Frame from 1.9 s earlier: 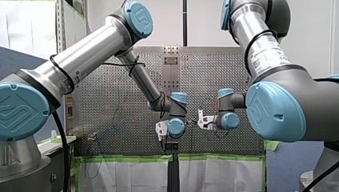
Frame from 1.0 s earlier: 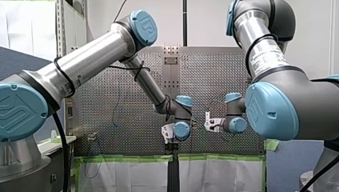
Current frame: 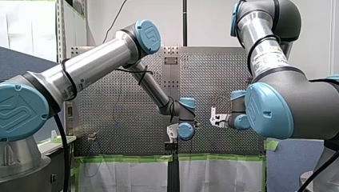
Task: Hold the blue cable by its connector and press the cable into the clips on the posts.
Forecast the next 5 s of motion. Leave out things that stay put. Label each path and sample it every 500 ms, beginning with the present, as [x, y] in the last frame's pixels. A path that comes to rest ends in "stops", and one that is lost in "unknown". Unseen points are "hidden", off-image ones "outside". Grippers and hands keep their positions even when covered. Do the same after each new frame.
robot's left gripper: [192, 125] [191, 124] [190, 122] [188, 125] [189, 118] [186, 123] [184, 124] [181, 122] [185, 115] [185, 120] [195, 119]

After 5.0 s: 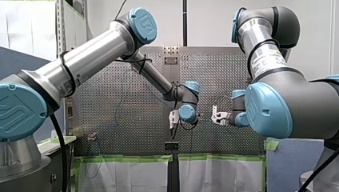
robot's left gripper: [195, 119] [194, 122] [192, 124] [192, 125] [189, 126] [189, 125] [189, 122] [190, 122] [190, 122] [192, 121] [196, 121]

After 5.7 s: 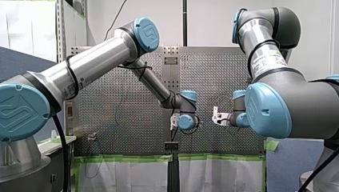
thin blue cable: [218, 111] [219, 112] [218, 112] [217, 112] [215, 112] [213, 112] [211, 112] stops
robot's left gripper: [197, 121] [204, 126] [203, 122] [193, 109] [185, 102] [177, 97] [169, 93] [163, 91] [161, 101] [162, 104] [162, 104]

